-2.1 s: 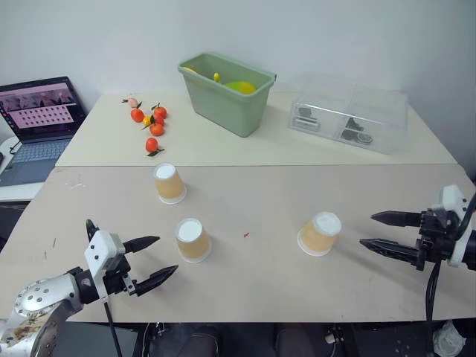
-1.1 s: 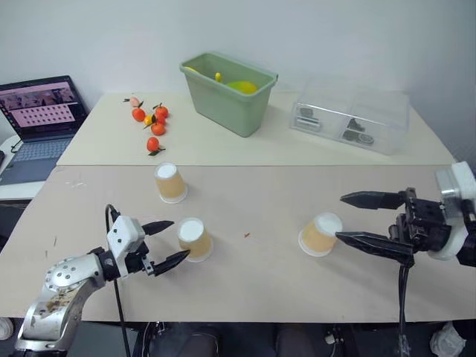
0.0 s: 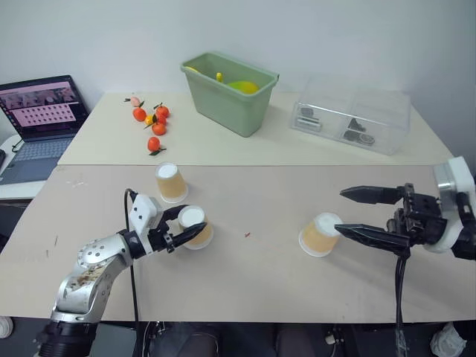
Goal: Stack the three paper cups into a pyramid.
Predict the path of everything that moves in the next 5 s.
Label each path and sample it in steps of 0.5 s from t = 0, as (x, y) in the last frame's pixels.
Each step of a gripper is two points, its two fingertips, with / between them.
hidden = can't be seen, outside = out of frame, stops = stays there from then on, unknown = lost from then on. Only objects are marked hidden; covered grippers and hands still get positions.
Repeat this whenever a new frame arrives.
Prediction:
brown paper cup: (196, 228) (222, 222) (252, 219) (257, 216) stops
brown paper cup: (171, 184) (171, 184) (171, 184) (171, 184) (171, 184) (171, 184) (171, 184) (171, 184) (183, 191) (194, 198) (208, 210)
left gripper: (190, 206)/(207, 222) (219, 200)/(233, 219) (253, 196)/(264, 217) (254, 175)/(269, 201) (210, 156)/(233, 172) (144, 163)/(175, 160) (142, 179)/(172, 175) (151, 170)/(180, 167) (170, 173)/(195, 177) (188, 176)/(210, 187) (214, 188)/(227, 206)
right gripper: (340, 193)/(334, 226) (341, 193)/(334, 226) (341, 192)/(332, 225) (339, 187)/(329, 220) (331, 184)/(323, 217) (323, 184)/(316, 217) (323, 184)/(317, 216) (327, 184)/(319, 216) stops

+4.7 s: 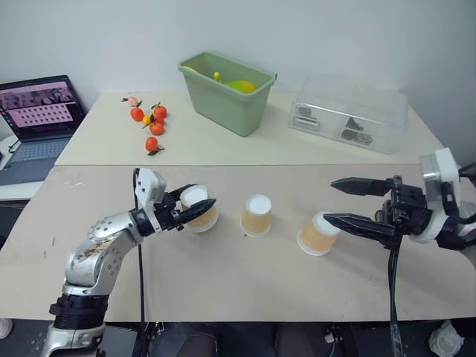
brown paper cup: (199, 208) (215, 211) (221, 214) (225, 216) (225, 216) (225, 216) (224, 216) (223, 216) (223, 216) (220, 216) (219, 216)
brown paper cup: (320, 234) (320, 234) (320, 234) (320, 234) (320, 234) (318, 233) (317, 233) (317, 233) (316, 232) (310, 204) (277, 181)
left gripper: (199, 184)/(216, 199) (224, 190)/(234, 210) (230, 191)/(241, 213) (235, 192)/(247, 216) (201, 159)/(219, 179) (212, 199)/(223, 230) (219, 221)/(226, 259) (219, 218)/(226, 255) (218, 214)/(226, 250) (191, 211)/(205, 239) (179, 214)/(195, 239)
right gripper: (331, 184)/(323, 216) (330, 184)/(322, 215) (332, 182)/(323, 214) (334, 181)/(324, 213) (341, 184)/(332, 213) (342, 223)/(333, 252) (349, 238)/(338, 266) (348, 220)/(335, 248) (325, 211)/(314, 237) (317, 184)/(306, 207) (289, 159)/(277, 188)

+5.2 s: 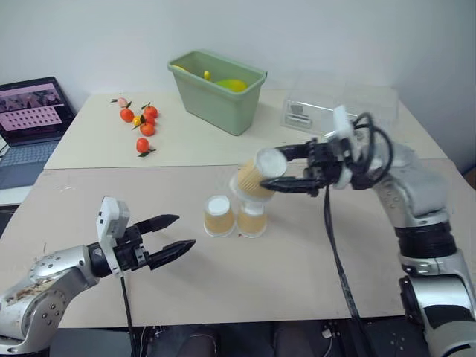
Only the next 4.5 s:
brown paper cup: (257, 176) (240, 164) (237, 168) (230, 175) (227, 183) (223, 191) (225, 183) (225, 186) stops
left gripper: (179, 216)/(196, 241) (187, 213)/(202, 237) (189, 215)/(205, 238) (192, 215)/(208, 238) (193, 214)/(208, 237) (193, 213)/(209, 236) (189, 212)/(206, 234) (169, 210)/(186, 226) (148, 207)/(166, 219) (125, 200)/(148, 206)
right gripper: (271, 151)/(260, 184) (244, 141)/(237, 172) (241, 142)/(233, 175) (234, 149)/(226, 181) (230, 157)/(223, 189) (226, 166)/(219, 196) (235, 155)/(227, 185) (266, 146)/(258, 173) (298, 137)/(288, 160) (330, 123)/(315, 142)

